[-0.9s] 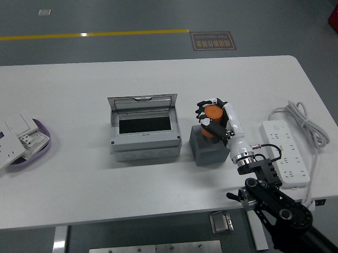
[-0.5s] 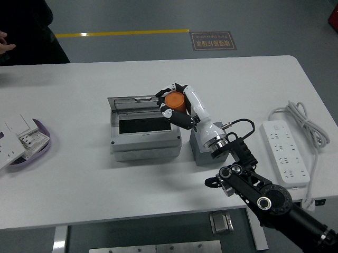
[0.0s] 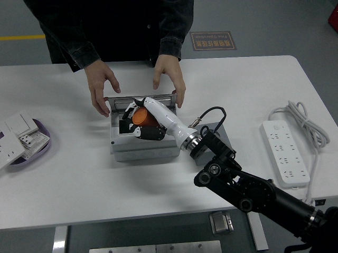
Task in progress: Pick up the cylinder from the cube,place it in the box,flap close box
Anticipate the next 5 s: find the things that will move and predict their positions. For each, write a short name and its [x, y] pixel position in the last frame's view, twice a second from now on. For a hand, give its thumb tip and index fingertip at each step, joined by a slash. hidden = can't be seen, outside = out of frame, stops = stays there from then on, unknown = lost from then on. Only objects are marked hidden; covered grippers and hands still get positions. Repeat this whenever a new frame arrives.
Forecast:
orange cylinder: [146, 119] [148, 121] [151, 120] [146, 123] [139, 129] hidden hidden hidden hidden hidden hidden
transparent hinged box lid: [143, 102] [143, 97] [143, 97] [143, 97] [143, 97] [143, 97] [143, 97] [143, 105] [145, 118] [145, 121] [145, 121]
white and black robot hand: [132, 128]/[124, 118] [135, 129]/[129, 119] [138, 128]/[129, 112] [138, 128]/[128, 108] [130, 120]/[120, 93] [136, 96]/[133, 67] [144, 96]/[143, 70] [148, 114]/[144, 87] [156, 123]/[148, 97] [194, 99]/[193, 78] [259, 94]/[265, 70]
human hand on the left: [118, 92]/[108, 113] [120, 87]/[110, 112] [122, 87]/[110, 112] [123, 87]/[110, 112] [123, 86]/[110, 112] [124, 85]/[110, 112] [125, 85]/[110, 112] [125, 93]/[112, 115] [120, 91]/[108, 115] outside outside
human hand on the right: [155, 88]/[178, 104] [159, 86]/[177, 108] [159, 86]/[177, 108] [159, 86]/[177, 108] [159, 85]/[178, 107] [158, 85]/[178, 107] [159, 85]/[177, 108] [162, 89]/[179, 110] [160, 92]/[179, 109] [55, 76]/[66, 83] outside

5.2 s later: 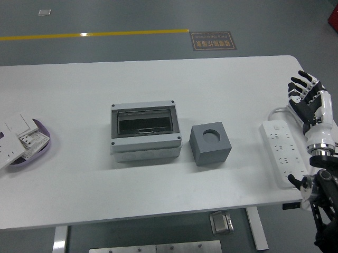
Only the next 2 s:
white and black robot hand: [290, 99]/[299, 72] [302, 100]/[313, 74] [305, 95]/[316, 70] stops

